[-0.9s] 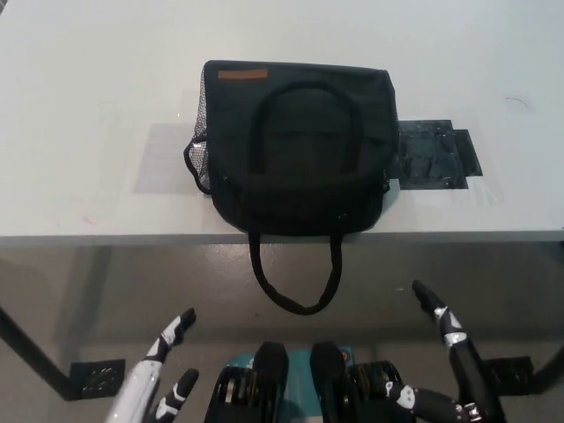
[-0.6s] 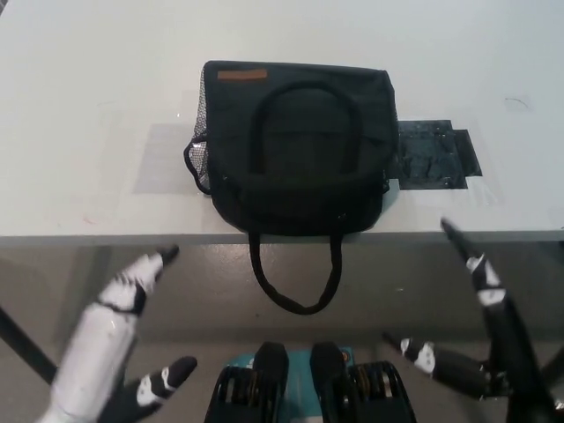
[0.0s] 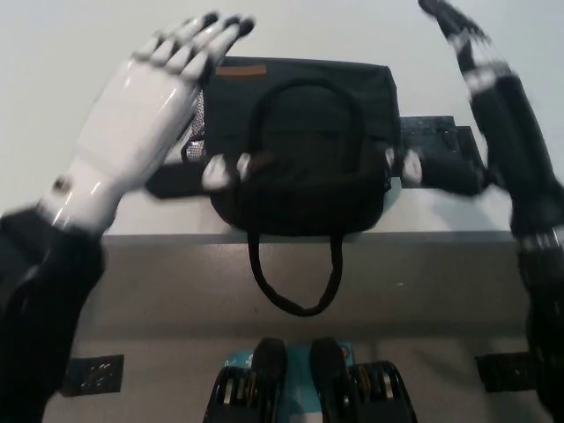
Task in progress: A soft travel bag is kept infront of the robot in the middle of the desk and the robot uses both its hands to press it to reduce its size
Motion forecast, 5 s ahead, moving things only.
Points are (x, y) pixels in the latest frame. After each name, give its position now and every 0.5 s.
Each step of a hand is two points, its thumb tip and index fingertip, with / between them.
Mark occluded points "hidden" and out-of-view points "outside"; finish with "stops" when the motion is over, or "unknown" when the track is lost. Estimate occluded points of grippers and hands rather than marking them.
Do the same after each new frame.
black soft travel bag: (298, 147) (296, 145) (294, 145) (292, 150) (298, 165) (303, 177) (307, 175) (324, 165) (335, 159) stops
left: (271, 160)/(251, 23) (307, 58)/(269, 0) (279, 92)/(246, 40) (273, 116)/(236, 66) (283, 157)/(245, 111) (291, 183)/(255, 137) (286, 169)/(251, 123) (265, 96)/(234, 57) (262, 47)/(236, 8) (247, 179)/(240, 119) (169, 363)/(196, 279)
right: (370, 149)/(422, 2) (336, 71)/(361, 0) (310, 102)/(324, 3) (302, 120)/(319, 34) (305, 158)/(329, 92) (310, 182)/(337, 126) (319, 171)/(346, 113) (361, 119)/(392, 44) (394, 81)/(437, 0) (408, 180)/(449, 50) (423, 347)/(486, 215)

